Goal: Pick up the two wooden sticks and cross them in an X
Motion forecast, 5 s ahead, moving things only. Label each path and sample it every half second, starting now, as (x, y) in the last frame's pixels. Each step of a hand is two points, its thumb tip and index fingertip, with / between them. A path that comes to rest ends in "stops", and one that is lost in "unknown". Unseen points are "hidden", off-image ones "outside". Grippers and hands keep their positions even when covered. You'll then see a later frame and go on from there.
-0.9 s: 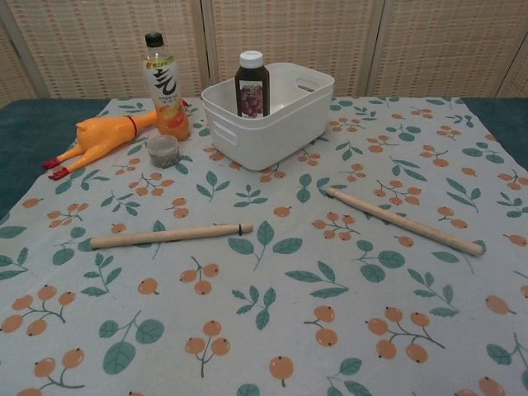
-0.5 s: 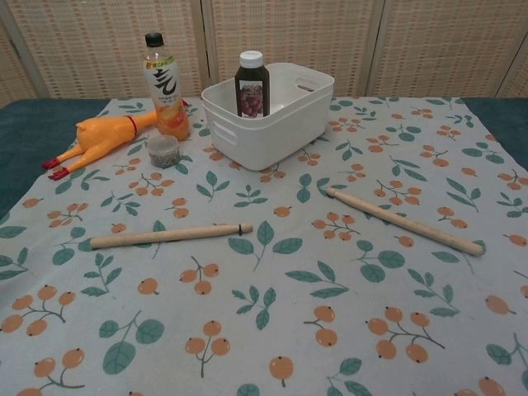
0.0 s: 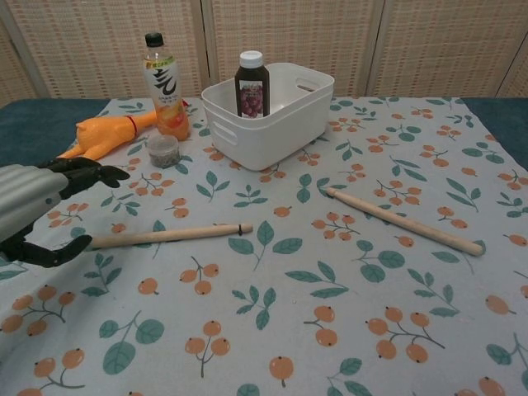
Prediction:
wooden drumstick with black band: (171, 235) (171, 235) (171, 235) (170, 237) (167, 239) (168, 221) (145, 196) (121, 182) (118, 182) stops
plain wooden drumstick: (405, 222) (405, 222) (405, 222) (405, 222) (405, 222) (405, 222) (405, 222) (405, 222) (405, 222) (396, 234) (394, 241)
left robot hand: (88, 238)/(127, 176) (135, 247)/(163, 214) (138, 246)/(156, 225) (137, 246)/(150, 231) (134, 248)/(145, 234) (134, 232)/(146, 216) (108, 209)/(120, 191) (84, 197)/(97, 178) (81, 196)/(94, 178) (80, 195)/(92, 177) (78, 195)/(90, 177)
right robot hand: outside outside outside outside outside outside (497, 237)/(455, 181) (462, 249)/(428, 203) (449, 252)/(424, 220) (449, 254)/(437, 235) (451, 256)/(442, 240)

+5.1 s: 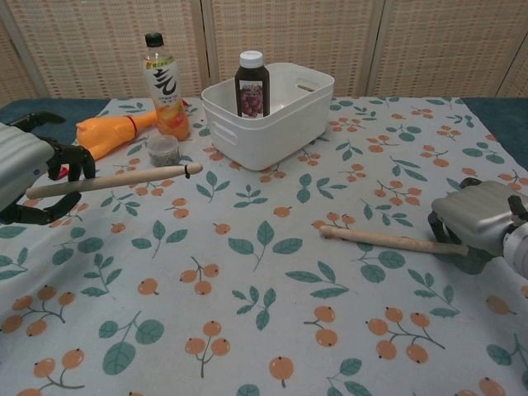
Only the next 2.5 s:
wooden drumstick with black band: (114, 181) (112, 181) (109, 175) (120, 155) (182, 147) (212, 149)
plain wooden drumstick: (394, 242) (395, 252) (393, 234) (383, 200) (333, 177) (318, 168)
left robot hand: (78, 195)/(89, 177) (75, 195)/(87, 177) (74, 190)/(85, 172) (84, 176)/(94, 156) (138, 175)/(148, 155) (165, 180)/(174, 159)
right robot hand: (451, 257)/(443, 241) (451, 256)/(443, 241) (450, 246)/(441, 230) (436, 222)/(426, 203) (391, 204)/(382, 185) (377, 196)/(368, 177)

